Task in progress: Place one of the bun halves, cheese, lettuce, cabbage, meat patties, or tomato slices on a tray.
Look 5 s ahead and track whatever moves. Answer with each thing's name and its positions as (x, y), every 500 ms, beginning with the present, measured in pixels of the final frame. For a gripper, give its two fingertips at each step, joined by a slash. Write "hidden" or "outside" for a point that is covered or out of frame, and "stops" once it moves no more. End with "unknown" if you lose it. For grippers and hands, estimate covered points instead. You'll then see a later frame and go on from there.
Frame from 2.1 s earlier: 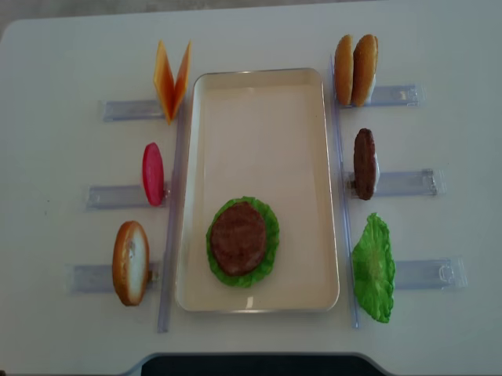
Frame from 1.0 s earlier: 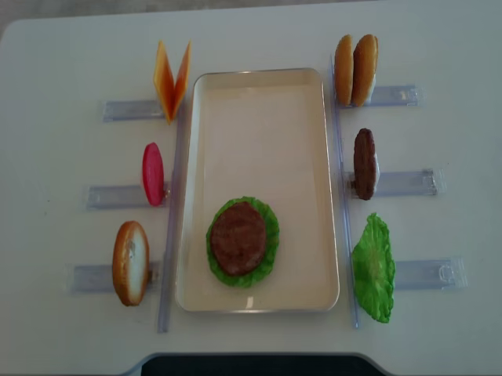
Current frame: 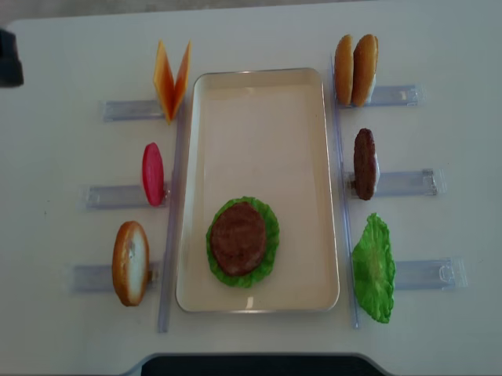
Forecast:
black robot gripper: outside (41, 9)/(65, 3) (38, 2)/(62, 2) (95, 6)/(118, 3) (159, 29)/(181, 26) (172, 42)/(194, 41) (174, 60)/(195, 62) (173, 73)/(194, 76) (172, 78)/(191, 81) (174, 81)/(189, 84) (176, 75)/(183, 79)

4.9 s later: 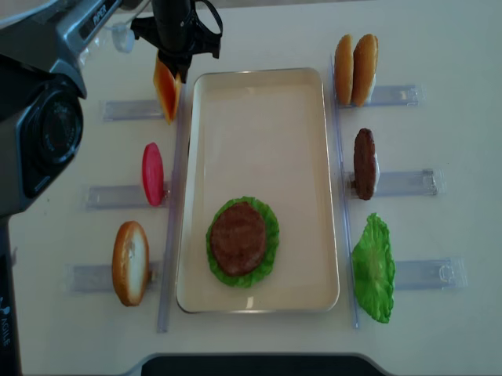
orange cheese slice: (177, 82) (177, 67) (170, 31) (164, 4) (157, 8) (118, 75) (104, 180) (115, 192) (146, 183) (182, 175) (215, 174)
black robot gripper: (177, 80)/(184, 83) (174, 62)/(182, 65) outside outside outside (108, 69)/(116, 72) (93, 182)/(101, 183) (104, 194)/(113, 193) (138, 184)/(146, 182) (173, 177)/(181, 175) (203, 178)/(211, 175)

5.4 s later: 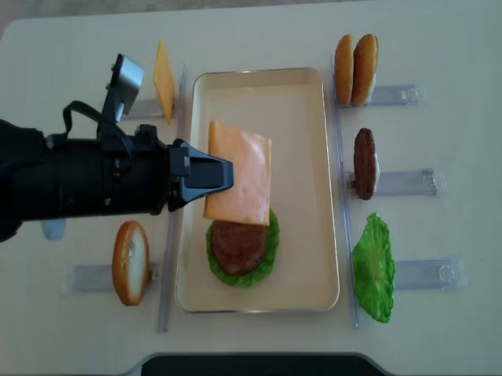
orange cheese slice: (238, 174) (225, 190) (216, 198) (209, 200) (220, 218) (220, 218) (220, 218) (220, 218) (219, 216) stops
black robot gripper: (225, 179)/(233, 175) (213, 195)/(219, 191) (204, 202)/(210, 198) (197, 203)/(202, 199) (207, 219)/(213, 215) (207, 219)/(213, 216) (207, 219)/(213, 216) (207, 219)/(212, 216) (207, 217)/(212, 214) stops

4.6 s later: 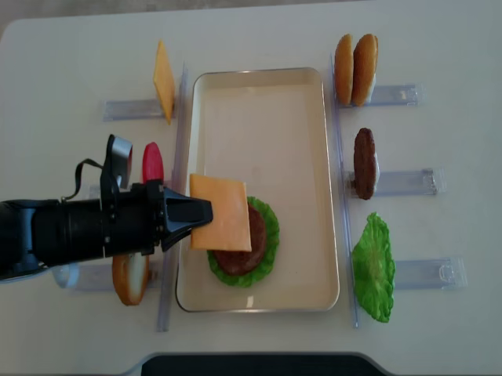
orange cheese slice: (220, 214) (222, 213) (232, 220) (233, 219) (228, 221) (227, 221) (230, 220) (231, 220) (236, 222) (237, 227) (236, 228)
black robot gripper: (207, 215)/(213, 211) (208, 215)/(214, 211) (218, 221)/(224, 218) (220, 220)/(227, 217) (216, 222)/(222, 219) (215, 222)/(221, 218) (217, 221)/(224, 218) (218, 221)/(224, 218) (223, 223)/(230, 220) stops

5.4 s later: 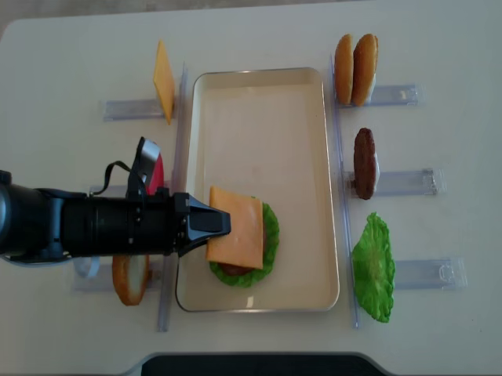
black robot gripper: (224, 226)/(231, 223) (220, 235)/(234, 218) (218, 237)/(234, 216) (218, 230)/(233, 208) (217, 226)/(234, 204) (213, 228)/(227, 207) (204, 221)/(220, 202) (170, 207)/(188, 196) (136, 193)/(157, 189) (107, 190)/(130, 192) (82, 204)/(108, 206)

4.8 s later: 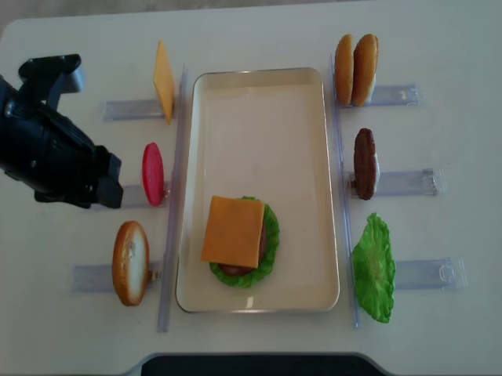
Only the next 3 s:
black robot gripper: (93, 197)/(118, 200) (65, 213)/(94, 215) (36, 212)/(66, 211) (8, 214)/(38, 210) (0, 287)/(14, 285) (10, 356)/(14, 312) (14, 372)/(13, 302)

